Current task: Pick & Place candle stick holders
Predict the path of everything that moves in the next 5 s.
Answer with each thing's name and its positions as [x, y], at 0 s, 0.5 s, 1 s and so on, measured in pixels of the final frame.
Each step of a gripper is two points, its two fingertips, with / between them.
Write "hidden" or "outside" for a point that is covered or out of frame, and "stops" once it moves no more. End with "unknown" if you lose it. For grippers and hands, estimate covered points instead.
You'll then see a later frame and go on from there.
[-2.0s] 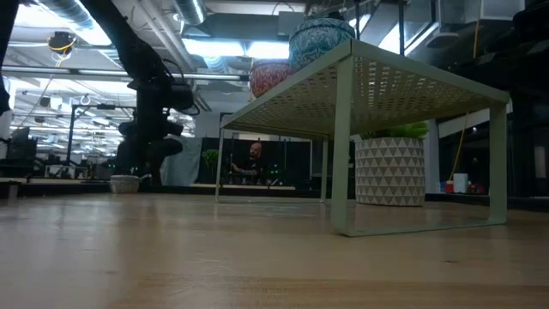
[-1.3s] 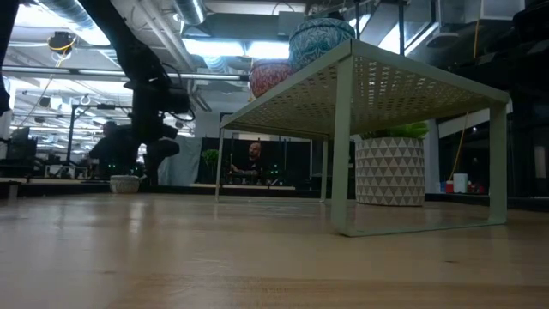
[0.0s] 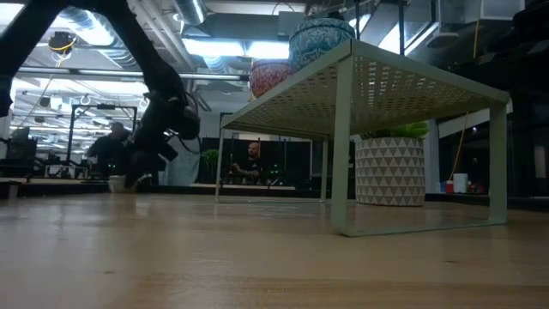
cream floral patterned candle tin: [123, 184] [129, 184] [148, 185] [168, 186] [171, 186] [171, 186] [171, 185] [170, 174] [144, 160] [155, 152] [166, 144]
robot's left gripper: [120, 176]/[125, 187] [130, 179]/[136, 188] [160, 189]/[160, 194] [192, 142]/[196, 145] [175, 147]/[183, 151] [165, 187]/[176, 189] [164, 192]/[173, 195] [168, 182]/[174, 183] [145, 176]/[150, 172] [166, 114]/[152, 91] [186, 153]/[181, 137]

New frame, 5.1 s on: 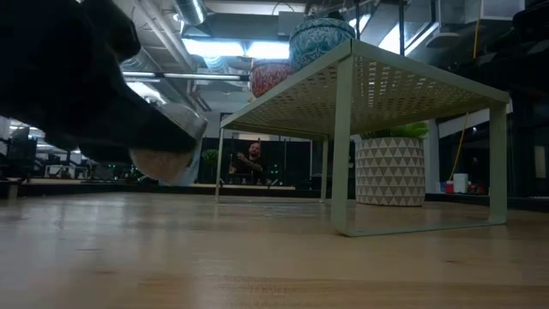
cream floral patterned candle tin: [168, 142] [167, 164] [167, 186] [164, 199] [157, 199] [151, 198] stops
robot's left gripper: [189, 159]/[189, 146] [194, 186]/[199, 189] [197, 179]/[199, 189] [196, 181]/[194, 190] [170, 191]/[148, 191] [175, 146]/[154, 123] [139, 148]/[91, 127] [139, 150]/[95, 131] [147, 159]/[99, 144] [162, 197]/[113, 218] [178, 196]/[149, 208]

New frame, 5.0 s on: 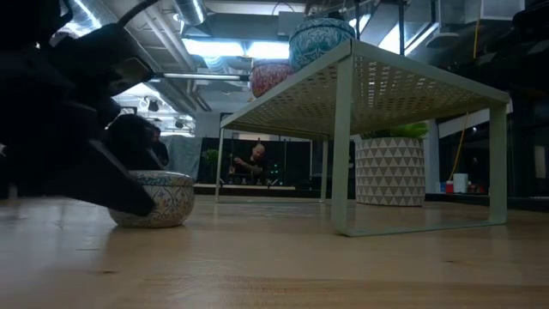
cream floral patterned candle tin: [151, 198] [164, 172] [170, 102] [204, 82] [231, 80] [239, 85] [242, 91] [245, 97] stops
robot's left gripper: [178, 196]/[149, 208] [183, 180]/[168, 177] [180, 111]/[177, 89] [211, 94]/[217, 77] [237, 85]/[244, 69] [252, 105]/[258, 95] [252, 104]/[261, 96] [255, 83]/[264, 68] [227, 67]/[233, 54] [178, 77]/[169, 58] [156, 83]/[139, 64]

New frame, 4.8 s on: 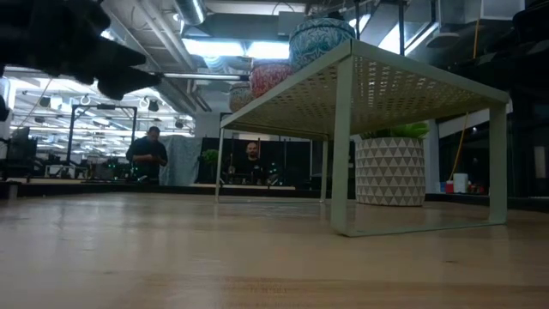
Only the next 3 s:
robot's left gripper: [161, 79]/[146, 60] [149, 71]/[120, 51] [149, 88]/[124, 71] stops

